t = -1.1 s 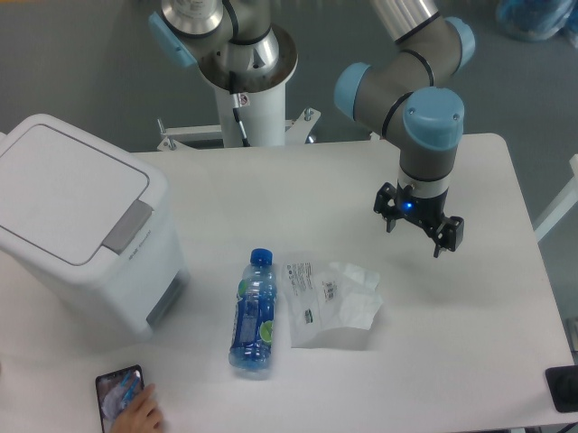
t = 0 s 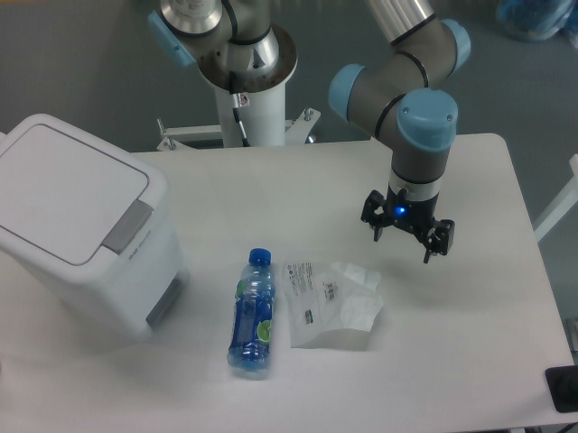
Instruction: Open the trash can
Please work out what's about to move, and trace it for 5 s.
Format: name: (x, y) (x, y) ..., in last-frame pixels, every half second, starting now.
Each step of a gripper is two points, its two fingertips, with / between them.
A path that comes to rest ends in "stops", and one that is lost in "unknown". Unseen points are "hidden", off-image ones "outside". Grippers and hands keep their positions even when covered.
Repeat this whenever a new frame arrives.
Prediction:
white trash can lid: (65, 192) (65, 192) (65, 192) (65, 192) (65, 192) (65, 192) (65, 192) (65, 192) (65, 192) (51, 174) (13, 126)
gripper: (425, 259)/(380, 238) (408, 250)/(359, 232) (341, 219)/(290, 194) (261, 223)/(205, 193) (217, 214)/(157, 184) (185, 266)/(119, 237) (187, 265)/(122, 236) (188, 258)/(124, 230) (203, 257)/(140, 233) stops

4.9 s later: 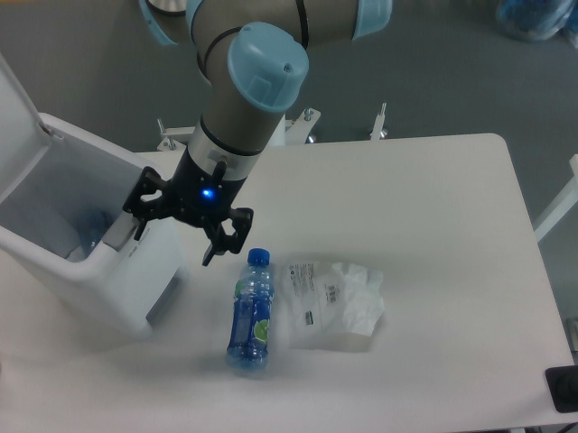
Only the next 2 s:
gripper: (204, 260)/(141, 236) (209, 258)/(146, 234) (289, 262)/(223, 243) (414, 233)/(355, 220) unknown

